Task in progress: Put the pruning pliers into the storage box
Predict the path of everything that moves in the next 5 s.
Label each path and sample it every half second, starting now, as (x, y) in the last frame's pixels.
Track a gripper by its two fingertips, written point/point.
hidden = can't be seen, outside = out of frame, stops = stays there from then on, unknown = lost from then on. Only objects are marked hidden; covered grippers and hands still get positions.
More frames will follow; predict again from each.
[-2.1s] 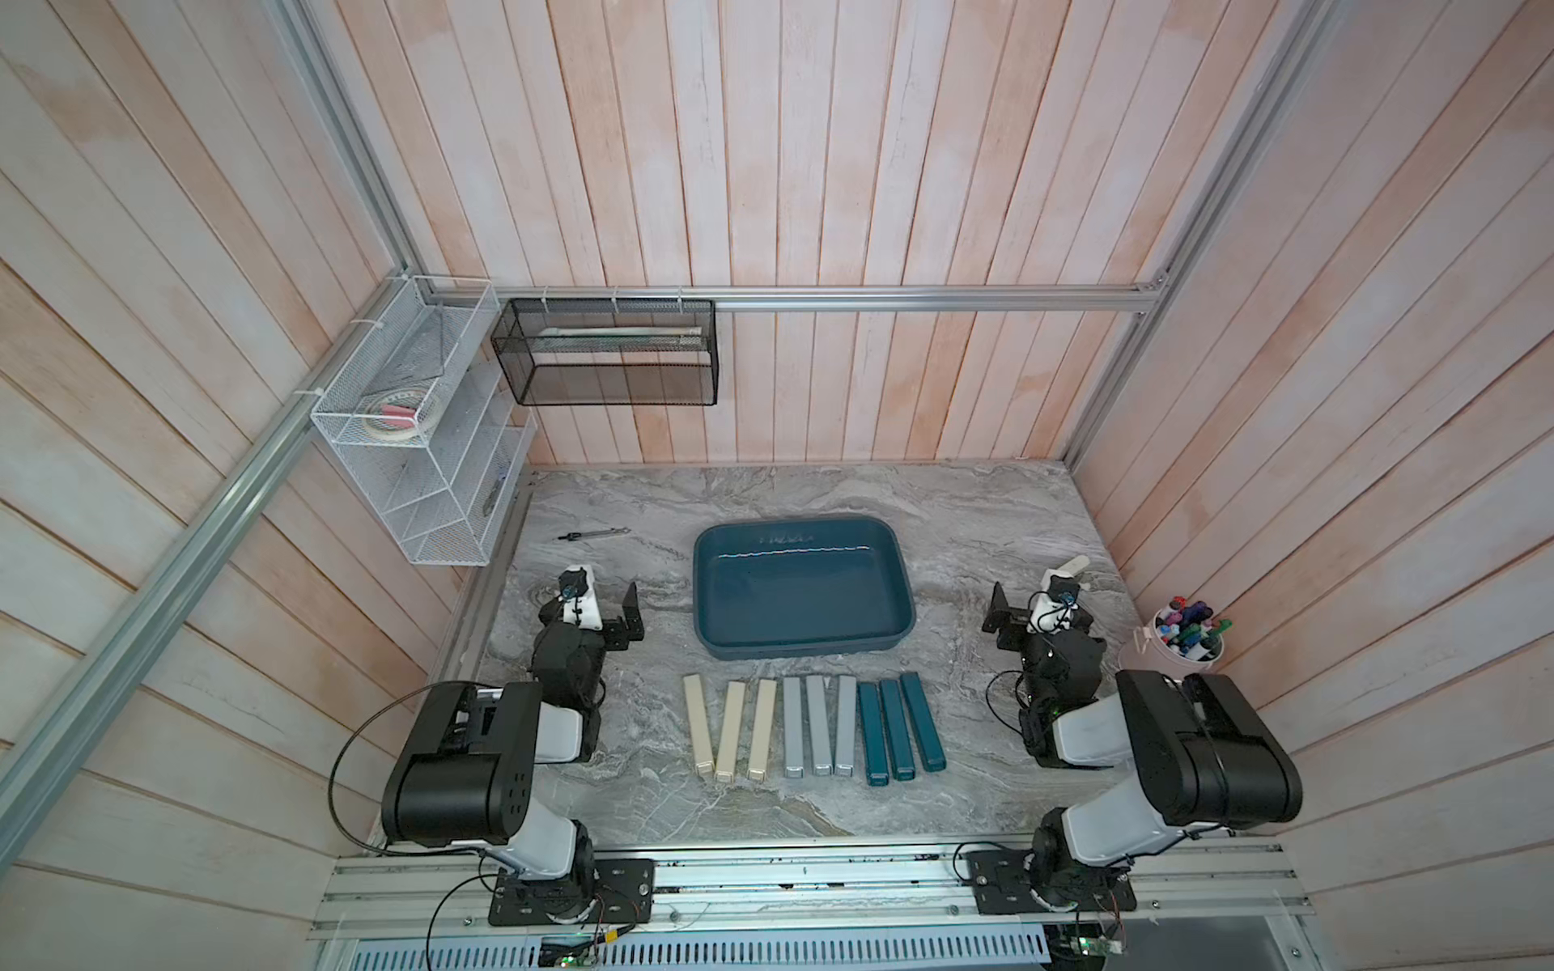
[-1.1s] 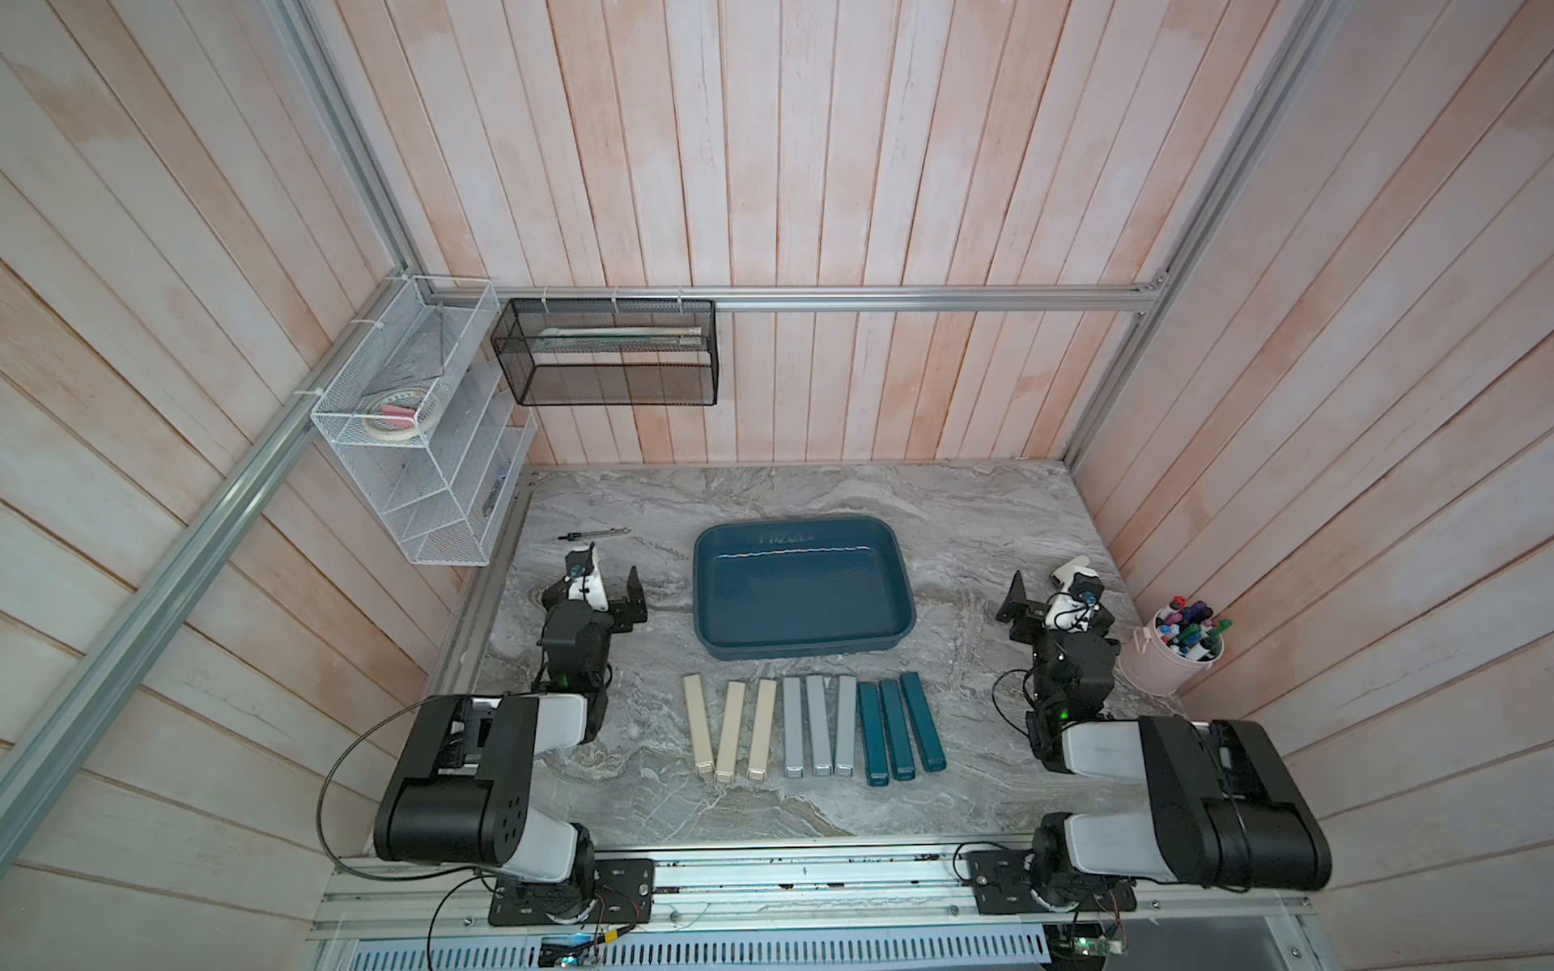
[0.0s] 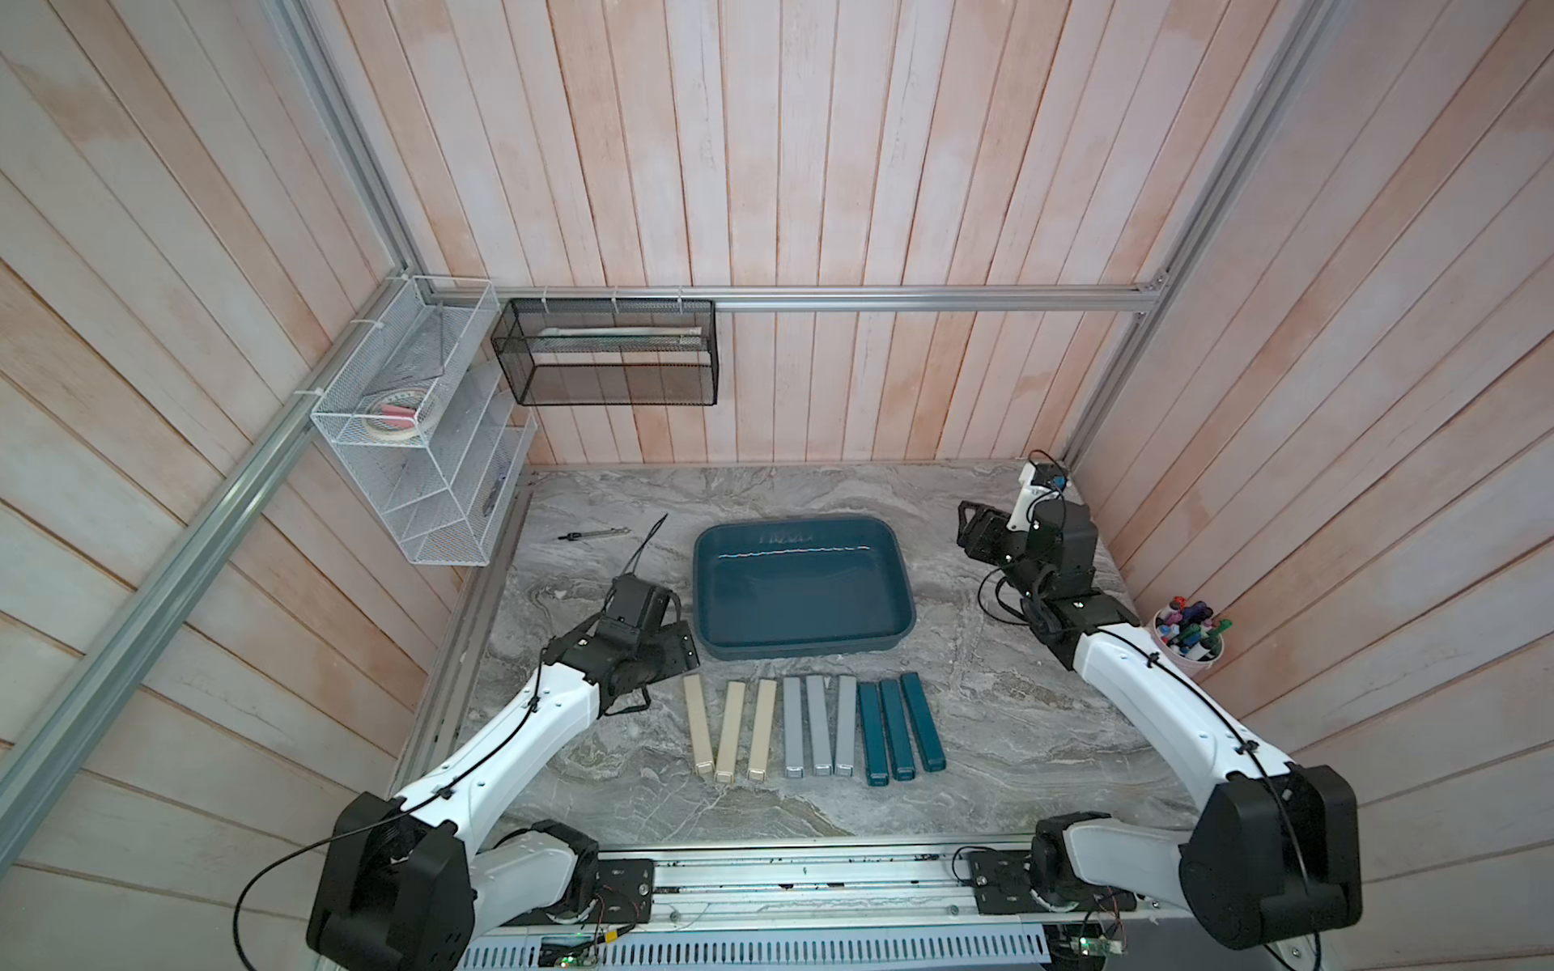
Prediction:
beige pruning pliers: (697, 723) (697, 723) (697, 723) (686, 725) (691, 639) (710, 589) stops
robot's left gripper: (642, 662)/(690, 647) (668, 704)/(710, 692) (678, 719)/(708, 711) (678, 719)/(694, 716) (683, 650)/(701, 647) (711, 568)/(727, 566) (717, 565)/(732, 565) (718, 566)/(732, 565) (713, 564)/(736, 561) (713, 532)/(740, 529) (706, 552)/(747, 548)
robot's right gripper: (963, 505)/(995, 515) (927, 532)/(951, 539) (919, 545)/(943, 552) (913, 548)/(936, 554) (910, 531)/(933, 537) (909, 522)/(930, 527) (913, 528)/(934, 533) (913, 529)/(934, 534) (909, 535)/(936, 541) (909, 536)/(936, 542) (915, 520)/(943, 525)

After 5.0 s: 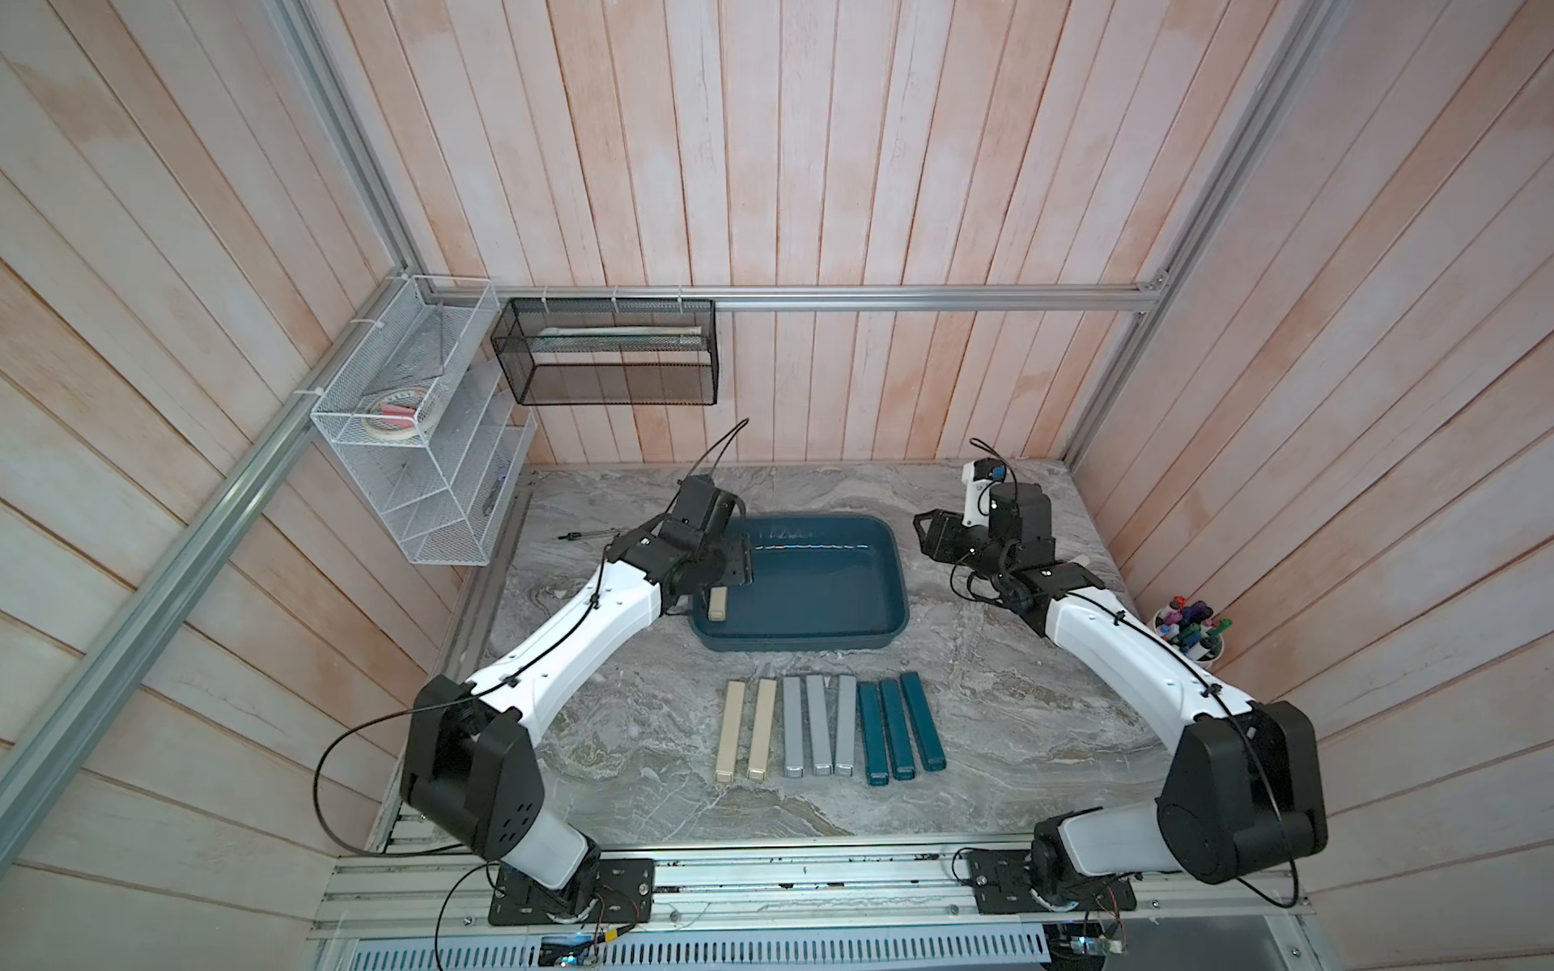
beige pruning pliers: (731, 728) (731, 728) (731, 728) (730, 728) (728, 728) (724, 708) (724, 622) (734, 587) (748, 565) (743, 569) (737, 577)
robot's left gripper: (704, 562)/(746, 559) (715, 674)/(755, 674) (713, 718)/(751, 716) (714, 725)/(748, 723) (714, 728)/(741, 727) (713, 724)/(731, 724) (718, 619)/(736, 617) (745, 538)/(762, 537) (745, 551)/(761, 551) (738, 566)/(753, 566) (731, 569)/(749, 568)

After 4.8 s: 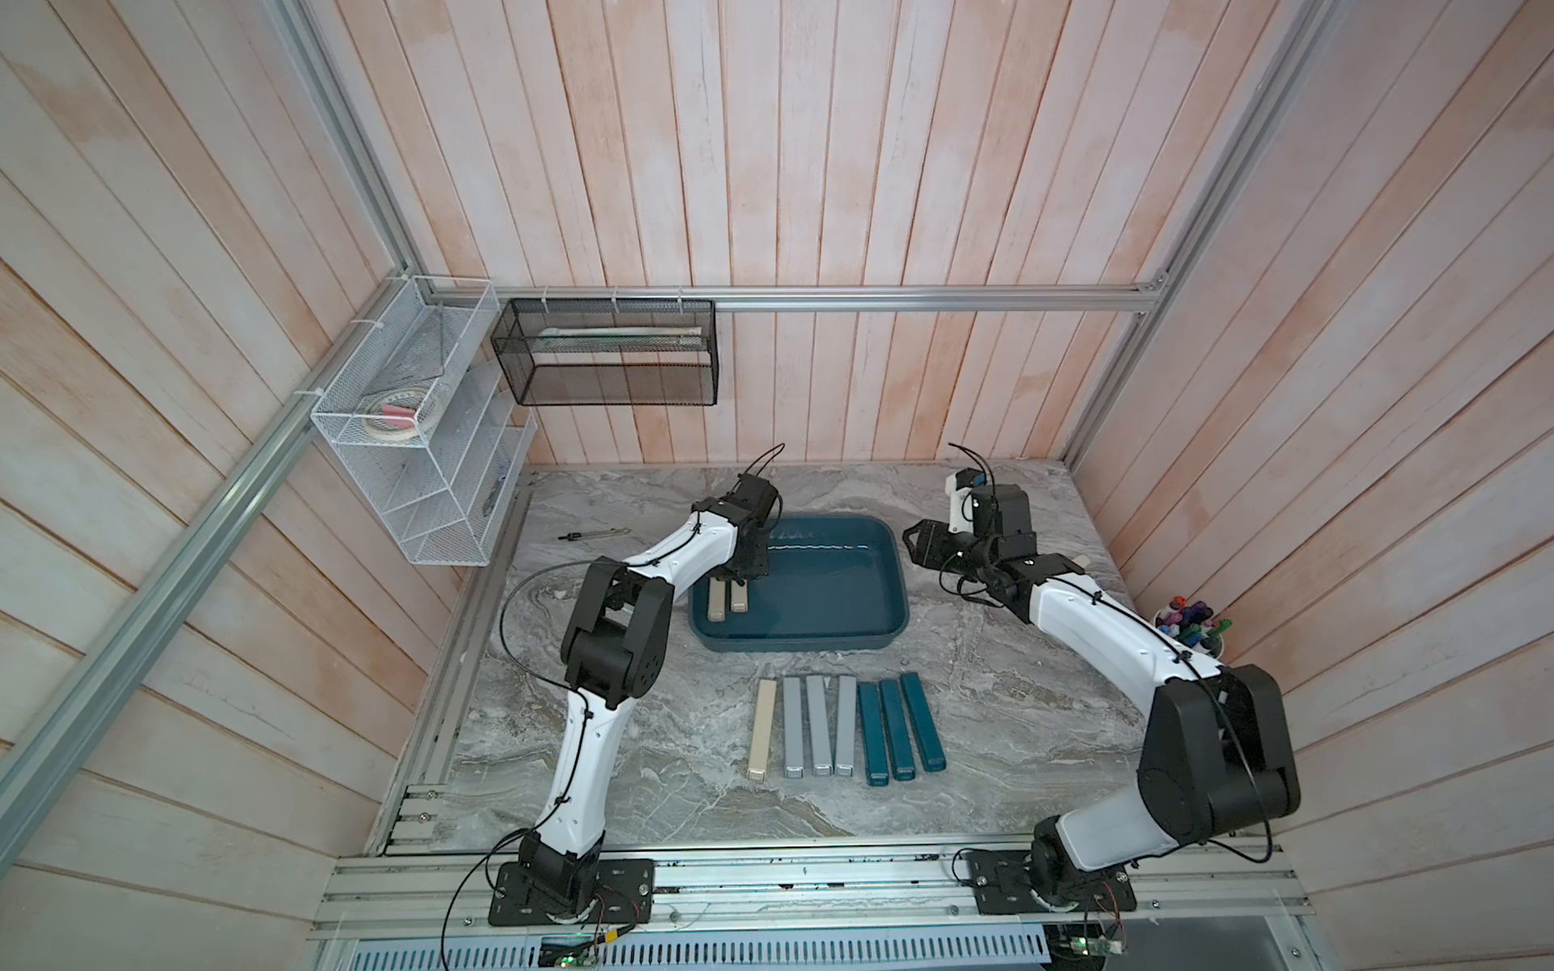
beige pruning pliers: (762, 728) (762, 728) (762, 728) (762, 728) (762, 728) (762, 728) (762, 728) (761, 728) (754, 726) (745, 691) (751, 612)
robot's left gripper: (733, 570)/(748, 569) (730, 568)/(751, 567) (732, 541)/(760, 539) (704, 557)/(744, 553) (728, 664)/(770, 669) (738, 719)/(778, 725) (738, 724)/(776, 730) (738, 728)/(773, 734) (749, 718)/(767, 722) (737, 699)/(755, 701) (746, 571)/(764, 570)

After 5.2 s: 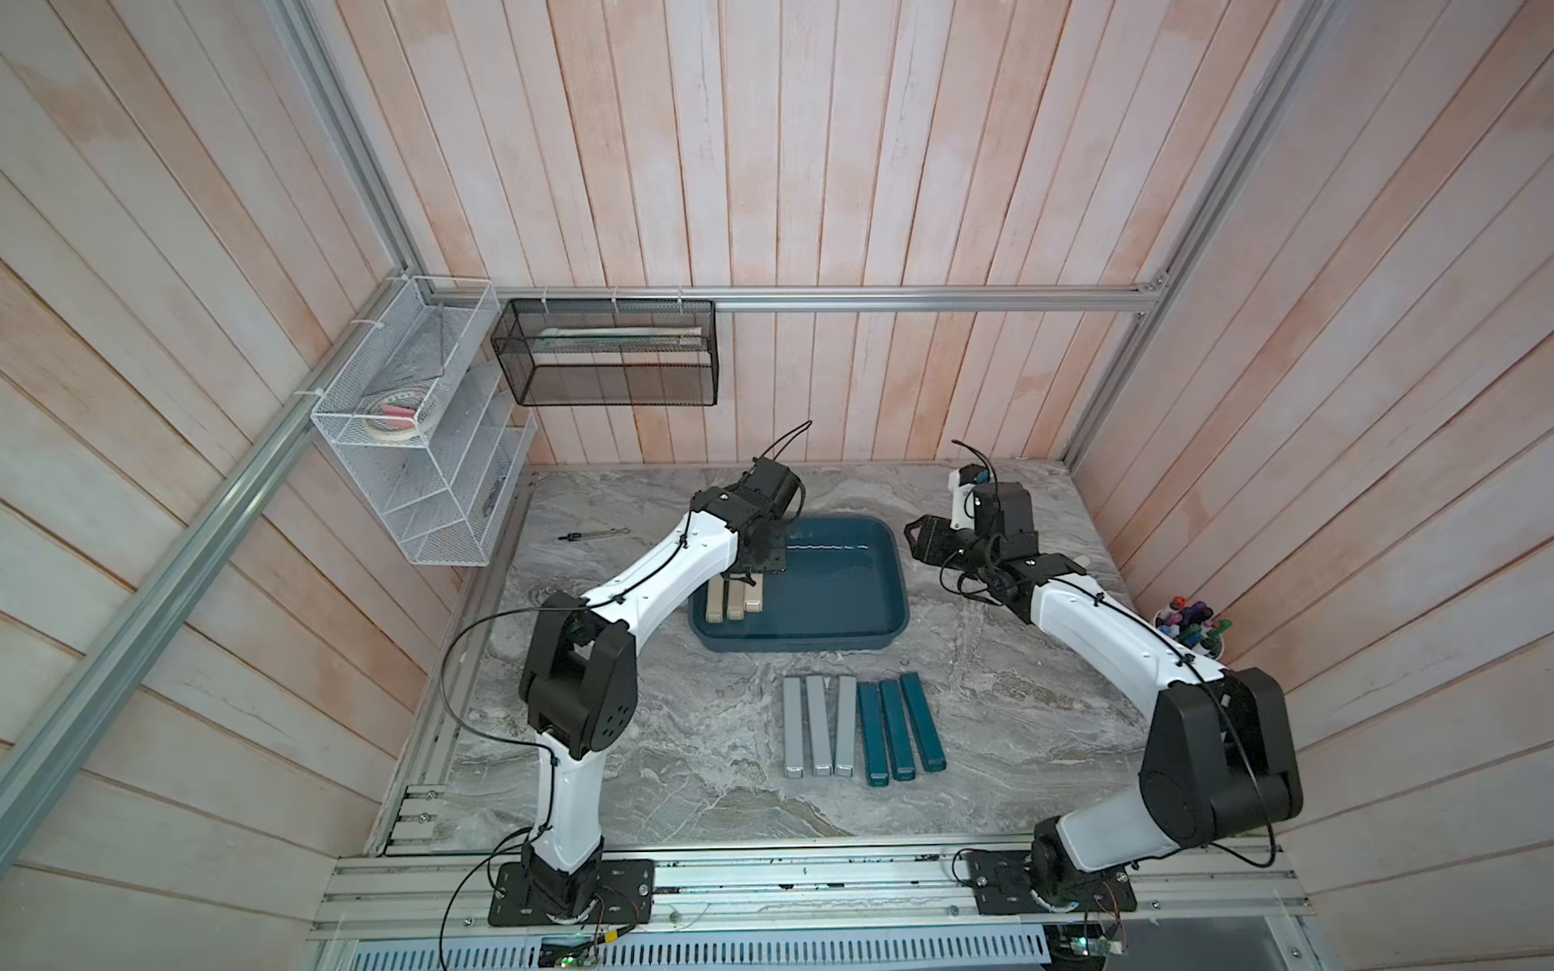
robot's left gripper: (749, 558)/(766, 558) (754, 561)/(769, 562) (743, 563)/(759, 563) (743, 561)/(763, 560) (746, 547)/(770, 545) (736, 541)/(762, 539) (722, 603)/(760, 604) (723, 632)/(761, 630) stops
robot's right gripper: (906, 529)/(933, 534) (910, 539)/(937, 544) (910, 543)/(937, 549) (910, 544)/(937, 550) (910, 546)/(938, 551) (919, 545)/(946, 550) (908, 641)/(937, 643) (908, 688)/(937, 690) (910, 702)/(938, 705) (906, 706)/(934, 708) (909, 709)/(927, 710)

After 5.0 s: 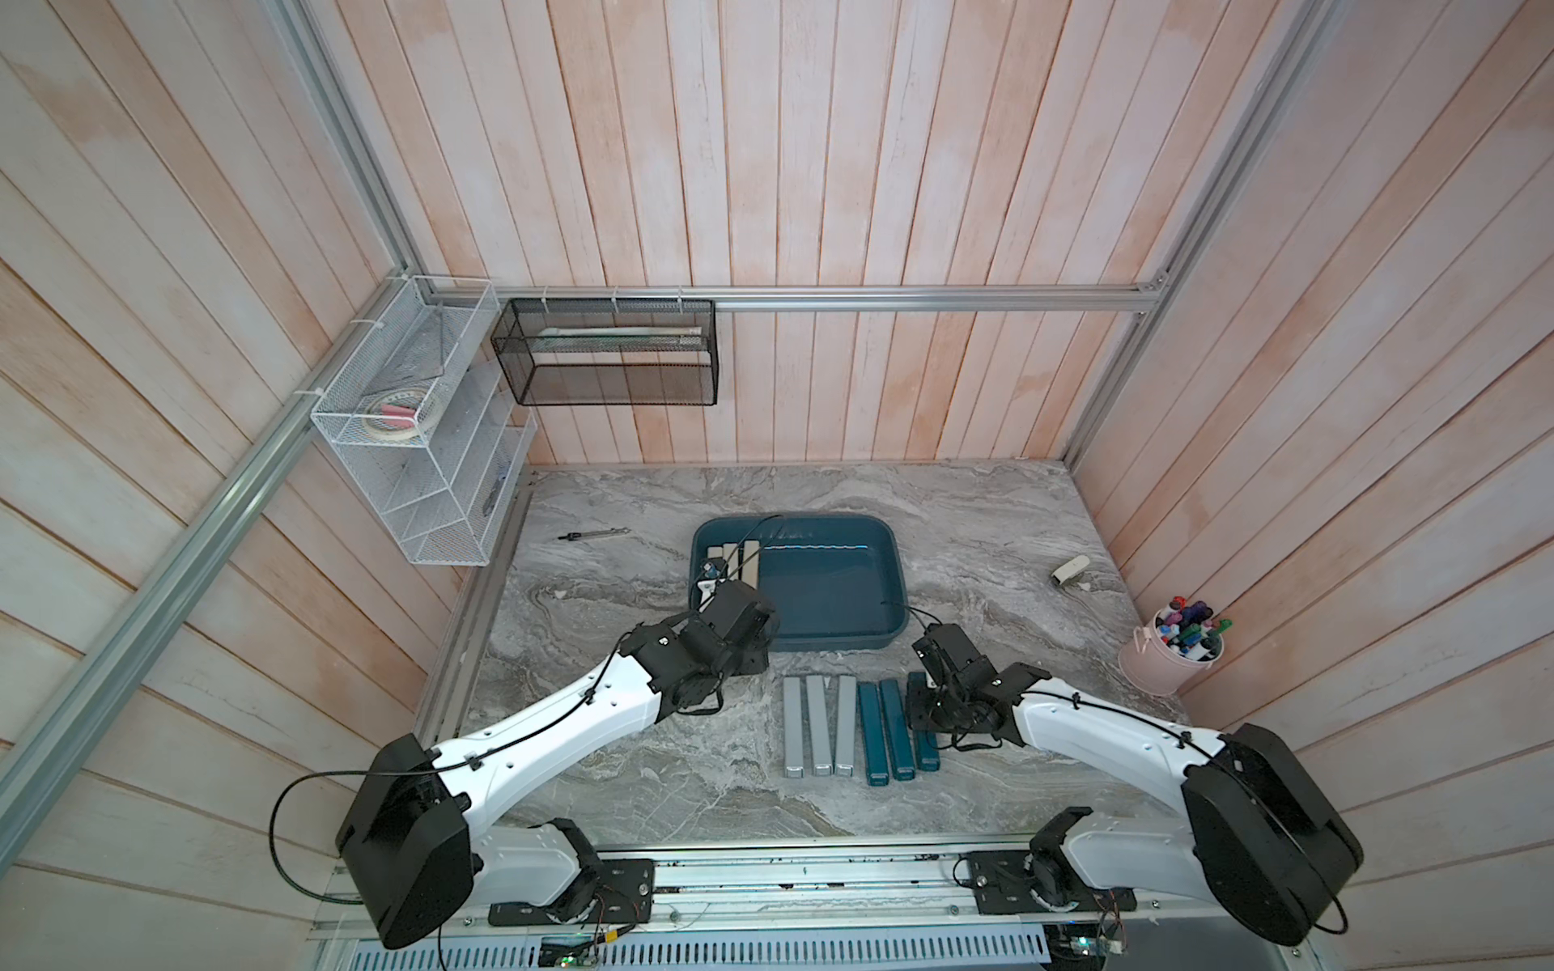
teal pruning pliers: (923, 721) (923, 697) (889, 597) (832, 570) (806, 570) (784, 568) (770, 570) stops
robot's left gripper: (720, 639)/(758, 636) (713, 638)/(752, 634) (699, 648)/(737, 640) (689, 653)/(728, 643) (684, 659)/(723, 649) (683, 660)/(721, 650) (679, 664)/(717, 653) (679, 664)/(717, 653) (677, 660)/(716, 649) (693, 638)/(733, 628) (702, 633)/(742, 624)
robot's right gripper: (909, 709)/(927, 710) (910, 684)/(927, 685) (874, 580)/(890, 579) (815, 552)/(829, 551) (792, 559)/(805, 558) (768, 557)/(782, 557) (754, 559)/(767, 560) (752, 556)/(773, 558) (770, 515)/(794, 515) (859, 614)/(891, 611) (880, 703)/(915, 701)

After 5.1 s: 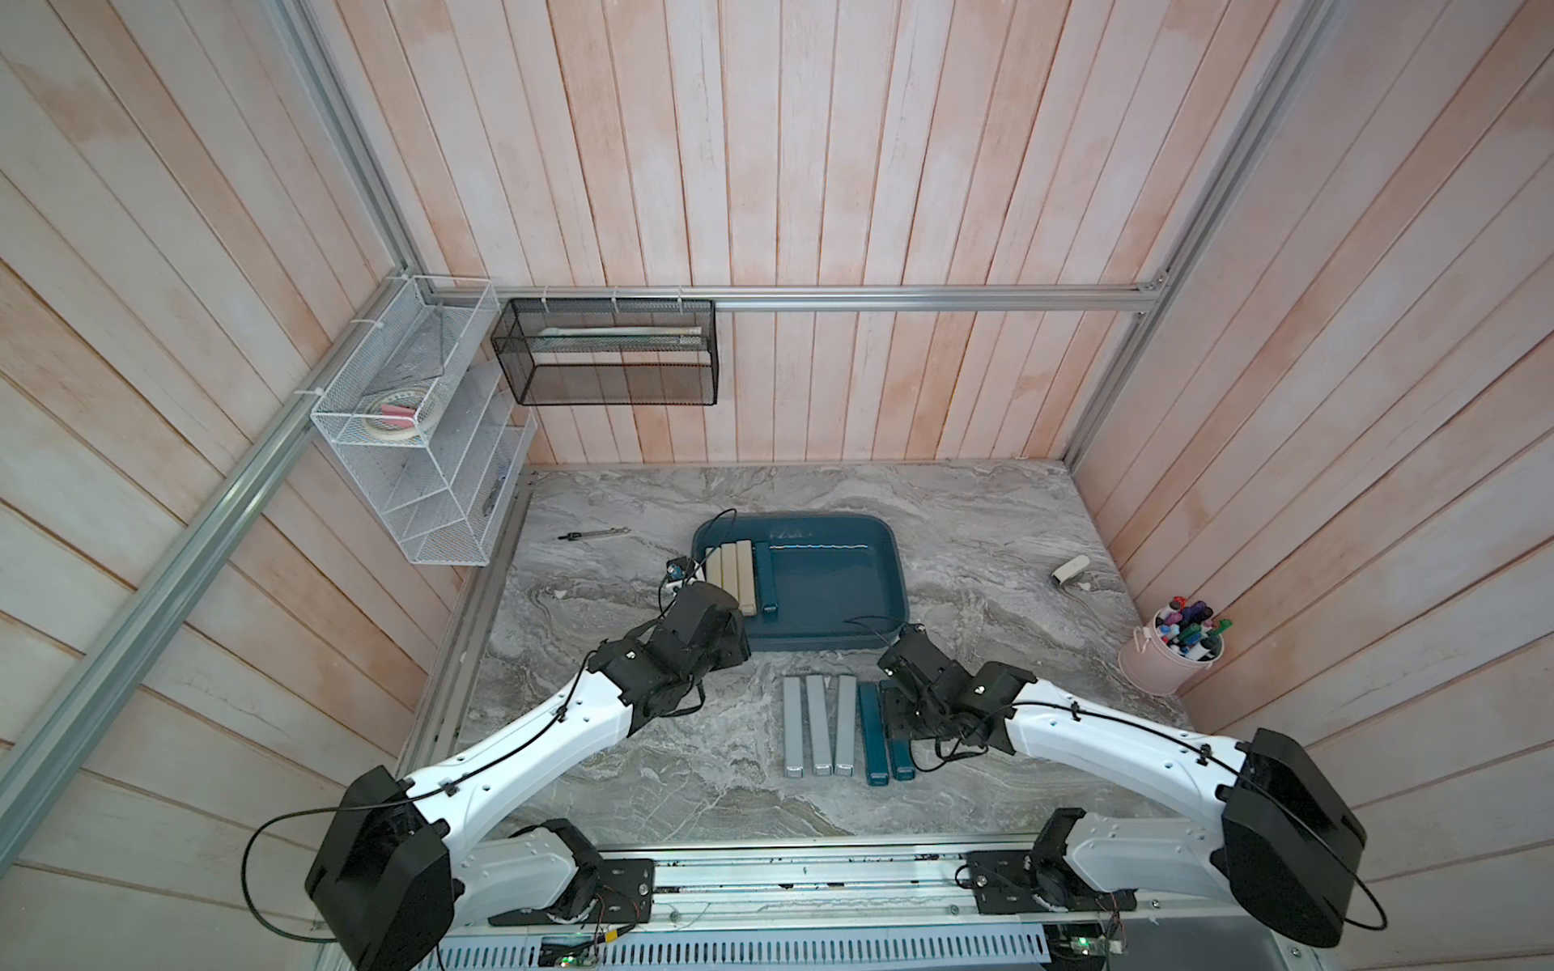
teal pruning pliers: (896, 728) (898, 728) (903, 726) (901, 705) (891, 658) (852, 588) (809, 572) (796, 575) (785, 570) stops
robot's left gripper: (702, 633)/(742, 624) (702, 633)/(742, 624) (702, 633)/(742, 624) (703, 635)/(742, 627) (702, 635)/(742, 626) (693, 639)/(733, 629) (683, 648)/(723, 636) (679, 654)/(719, 642) stops
robot's right gripper: (884, 713)/(920, 711) (887, 721)/(918, 720) (891, 713)/(912, 713) (893, 709)/(909, 710) (877, 640)/(894, 641) (834, 572)/(849, 571) (791, 556)/(805, 555) (780, 565)/(793, 564) (770, 562)/(783, 561) (765, 557)/(783, 558) (780, 531)/(801, 533)

